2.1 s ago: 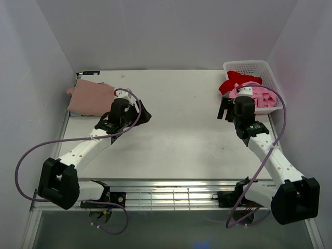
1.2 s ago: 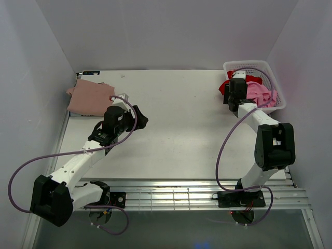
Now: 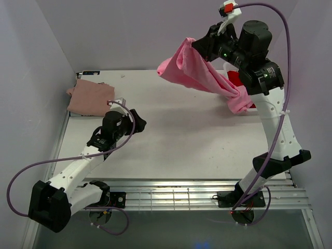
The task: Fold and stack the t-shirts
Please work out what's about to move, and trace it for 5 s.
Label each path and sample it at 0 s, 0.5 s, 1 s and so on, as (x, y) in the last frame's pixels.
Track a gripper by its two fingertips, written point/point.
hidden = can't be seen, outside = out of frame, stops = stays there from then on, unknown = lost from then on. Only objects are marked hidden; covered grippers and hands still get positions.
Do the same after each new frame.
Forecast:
pink t-shirt: (202, 76) (198, 85) (167, 97) (161, 117) (200, 139) (200, 139) (200, 139) (200, 139) (200, 138) (175, 121) (146, 104)
robot's left gripper: (133, 124)/(145, 122) (129, 124)/(141, 121) (129, 124)/(141, 122) (128, 128)/(140, 125) (125, 128)/(138, 124) (125, 130)/(137, 125) (125, 130)/(137, 126) (125, 130)/(137, 126) (124, 130)/(137, 126) (114, 127)/(127, 122) (115, 128)/(127, 122)
robot's right gripper: (193, 43)/(193, 43) (177, 48)/(177, 48) (158, 43)/(158, 43) (198, 67)/(198, 67) (222, 107)/(238, 109) (174, 130)/(182, 125) (154, 144)/(162, 137) (150, 144)/(158, 136) (153, 145)/(153, 145) (142, 102)/(142, 102) (200, 50)/(200, 50)

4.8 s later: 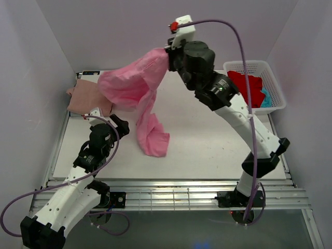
pink t-shirt: (139, 96) (156, 116) (166, 119) (168, 117) (167, 111) (164, 99) (170, 112) (176, 124) stops
robot's left gripper: (114, 128)/(127, 122) (121, 131)/(133, 127) (123, 127)/(135, 123) (131, 114)/(140, 111) (135, 112)/(135, 112) (122, 64)/(122, 64) (113, 132)/(121, 128) (120, 138)/(124, 136) (128, 151)/(134, 148) (133, 148)/(138, 146) (136, 147)/(136, 147)
robot's right gripper: (169, 49)/(169, 49) (215, 93)/(215, 93) (234, 99)/(234, 99) (230, 107)/(230, 107) (229, 110)/(229, 110) (229, 108)/(229, 108) (239, 109)/(239, 109) (235, 116)/(235, 116) (233, 121)/(233, 121) stops

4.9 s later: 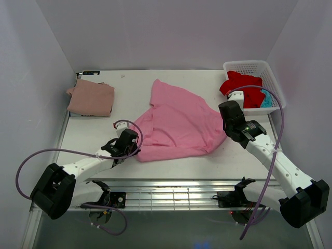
pink t-shirt: (176, 125) (175, 119) (173, 120) (170, 115) (186, 134) (183, 168) (178, 166) (176, 163) stops
robot's left gripper: (137, 148)/(137, 148) (135, 105)/(135, 105) (124, 148)/(124, 148) (104, 104)/(104, 104) (61, 105)/(61, 105) (92, 102)/(92, 102) (121, 123)/(121, 123) (114, 107)/(124, 103) (137, 101)/(137, 101) (149, 116)/(149, 116) (149, 121)/(149, 121)
robot's right gripper: (232, 122)/(232, 122) (230, 113)/(230, 113) (236, 114)/(236, 114) (247, 93)/(247, 93) outside (312, 77)/(312, 77) (211, 89)/(211, 89) (207, 76)/(215, 74) (215, 94)/(215, 94) (209, 112)/(209, 112) (215, 116)/(215, 116)

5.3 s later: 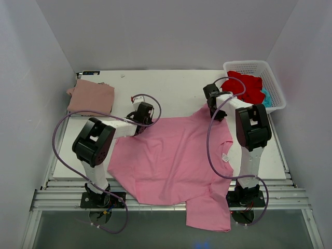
pink t-shirt: (177, 163) (177, 164) (177, 164) (177, 164) (177, 164) (177, 162) (177, 158) (177, 157) (177, 157) (177, 157) (174, 156)
robot's left gripper: (147, 121)/(147, 121) (136, 124)/(136, 124) (140, 111)/(140, 111) (143, 120)/(149, 119) (142, 122)/(150, 120) (139, 125)/(147, 123) (138, 127)/(146, 125) (135, 127)/(143, 125) (122, 120)/(125, 120) (124, 121)/(125, 120) (114, 121)/(114, 121)
robot's right gripper: (221, 120)/(221, 120) (226, 125)/(226, 125) (218, 99)/(218, 99) (198, 103)/(203, 102) (198, 111)/(202, 111) (201, 115)/(201, 115) (201, 86)/(201, 86) (199, 110)/(204, 109) (205, 100)/(206, 100) (206, 106)/(207, 106) (211, 107)/(212, 107)

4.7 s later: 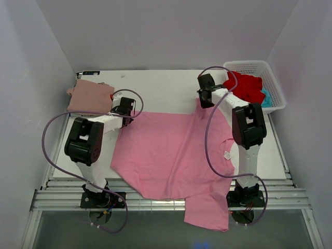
pink t-shirt: (177, 157) (173, 156) (171, 154) stops
robot's left gripper: (123, 121)/(124, 121) (112, 121)/(113, 121) (113, 121)/(113, 121) (115, 119)/(118, 117) (114, 115)/(123, 110) (114, 112)/(123, 108) (114, 111)/(124, 108) (114, 110)/(123, 106) (113, 111)/(122, 107) (113, 110)/(121, 107) (116, 108)/(116, 108)
robot's right gripper: (206, 107)/(207, 107) (213, 109)/(214, 109) (217, 106)/(217, 106) (218, 100)/(220, 100) (210, 100)/(214, 99) (209, 94)/(214, 94) (207, 95)/(212, 95) (209, 97)/(209, 97) stops

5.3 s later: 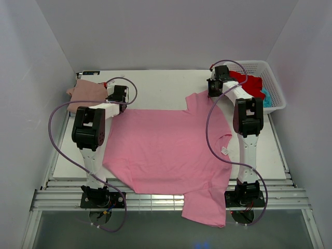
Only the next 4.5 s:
pink t-shirt: (171, 153) (173, 146) (174, 143) (174, 145) (174, 149) (174, 154) stops
robot's left gripper: (116, 108)/(116, 108) (118, 101)/(118, 101) (118, 99)/(118, 99) (114, 94)/(114, 94) (114, 112)/(114, 112) (111, 118)/(111, 118) (110, 122)/(110, 122) (105, 130)/(112, 126) (114, 117)/(114, 117) (146, 114)/(146, 114)
robot's right gripper: (209, 96)/(209, 96) (216, 90)/(216, 90) (213, 85)/(213, 85) (217, 85)/(217, 85) (217, 100)/(217, 100) (218, 113)/(218, 113) (220, 123)/(220, 123) (221, 135)/(221, 135) (217, 134)/(223, 134) (203, 131)/(208, 130)

